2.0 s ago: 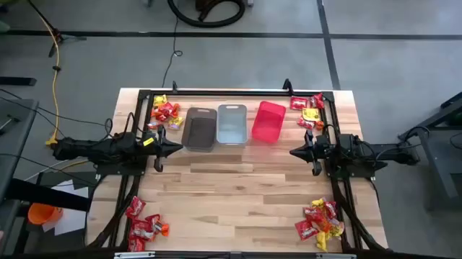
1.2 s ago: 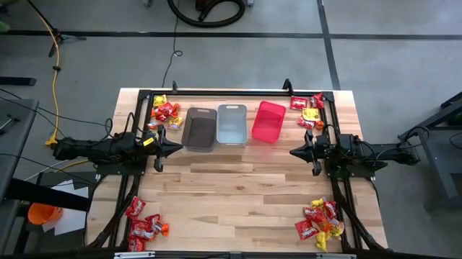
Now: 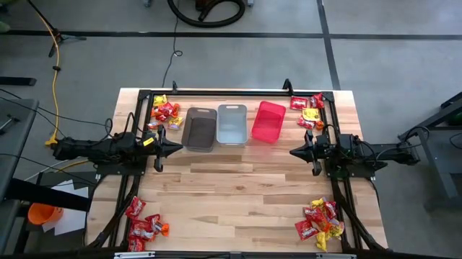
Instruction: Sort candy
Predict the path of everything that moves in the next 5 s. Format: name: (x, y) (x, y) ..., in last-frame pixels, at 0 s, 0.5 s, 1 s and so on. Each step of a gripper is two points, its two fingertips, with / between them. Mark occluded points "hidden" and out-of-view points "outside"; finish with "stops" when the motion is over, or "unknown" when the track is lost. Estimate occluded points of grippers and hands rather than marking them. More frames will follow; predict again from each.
robot's left gripper: (183, 147)/(183, 147) (183, 147)/(183, 147) (183, 147)/(183, 147) (183, 147)/(183, 147) (183, 147)/(183, 147) (169, 128)/(169, 128) (184, 116)/(184, 116) (178, 116)/(186, 119) (154, 109)/(163, 110) (154, 116)/(162, 119) (155, 122)/(163, 123)

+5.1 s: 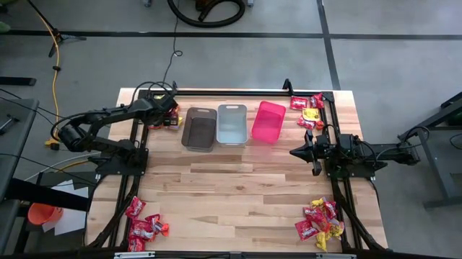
small red wrapped candy: hidden hidden hidden (171, 100) (180, 96) (194, 96) (199, 97) stops
robot's left gripper: (156, 121)/(164, 121) (158, 120)/(166, 120) (164, 121)/(164, 121) (169, 105)/(169, 105) (183, 102)/(183, 102) (196, 102)/(196, 102) (201, 105)/(201, 105) stops

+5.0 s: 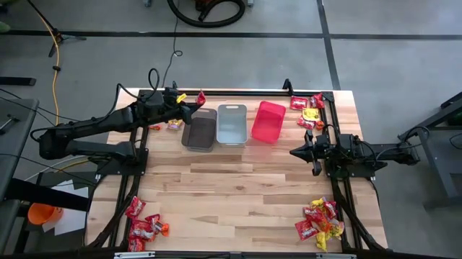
small red wrapped candy: (201, 98) (217, 114) (235, 124) (233, 130) (232, 136) stops
red candy packet: (154, 222) (154, 222) (154, 222) (154, 222) (154, 222) (154, 222) (154, 223) (154, 223) (155, 224) (169, 212) (195, 183)
orange wrapped candy: (164, 229) (164, 229) (164, 229) (164, 229) (164, 229) (164, 229) (164, 230) (165, 231) (166, 233) (169, 229) (175, 224)
robot's left gripper: (201, 105)/(201, 105) (216, 120)/(216, 120) (231, 128)/(232, 129) (223, 135)/(227, 143) (175, 190)/(178, 202) (164, 207)/(163, 215) (157, 211)/(155, 218) (157, 211)/(156, 218) (156, 216)/(156, 219) (159, 210)/(159, 210) (210, 160)/(210, 160)

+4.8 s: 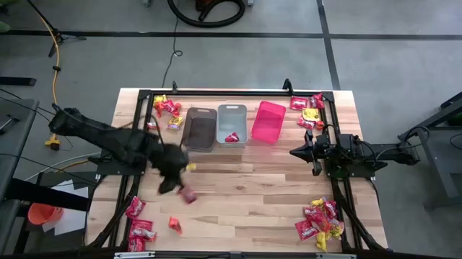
red candy packet: (188, 194) (207, 165) (226, 136) (229, 126) stops
red candy packet: (169, 106) (169, 106) (169, 106) (169, 106) (169, 106) hidden hidden hidden hidden hidden (173, 97)
robot's left gripper: (185, 185)/(185, 185) (226, 125)/(226, 125) (228, 120)/(229, 123) (210, 148)/(214, 155) (165, 182)/(169, 192) (169, 125)/(176, 132) (166, 103)/(175, 103) (167, 116)/(174, 111) (166, 111)/(172, 105) (170, 107)/(171, 106) (172, 100)/(172, 100)

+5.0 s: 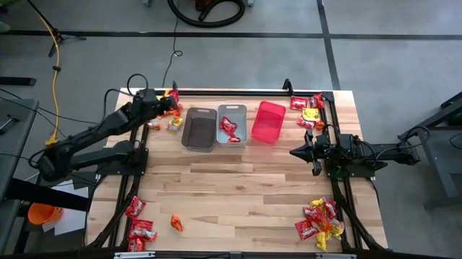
red candy packet: (173, 97) (183, 98) (204, 101) (240, 117) (236, 129) stops
robot's left gripper: (172, 100)/(172, 100) (184, 101)/(184, 101) (205, 105)/(205, 105) (238, 118)/(238, 118) (233, 121)/(237, 124) (225, 141)/(228, 147) (214, 160)/(216, 167) (215, 156)/(216, 163) (212, 154)/(214, 161) (205, 156)/(208, 163) (204, 156)/(207, 163)
robot's right gripper: (290, 152)/(290, 152) (290, 152)/(290, 152) (290, 152)/(290, 152) (290, 152)/(290, 152) (290, 152)/(290, 152) (290, 152)/(290, 152) (293, 148)/(293, 148) (302, 127)/(302, 127) (282, 166)/(283, 165) (281, 190)/(280, 182) (307, 207)/(307, 196)

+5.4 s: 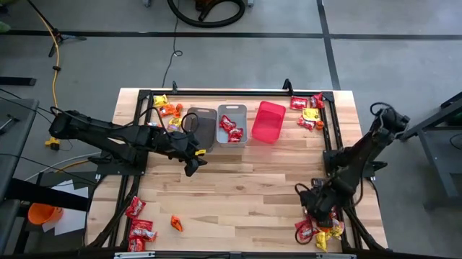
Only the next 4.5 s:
red candy packet: (313, 214) hidden hidden (250, 143) (241, 138) (233, 133) (228, 133) stops
robot's left gripper: (204, 156)/(207, 163) (204, 156)/(207, 163) (196, 144)/(198, 151) (191, 129)/(193, 136) stops
robot's right gripper: (315, 215)/(314, 204) (310, 221)/(309, 212) (291, 186)/(291, 186) (242, 137)/(242, 136) (230, 133)/(230, 132) (229, 129)/(230, 127) (224, 127)/(229, 117) (235, 139)/(238, 129) (264, 153)/(267, 143) (278, 172)/(283, 165)

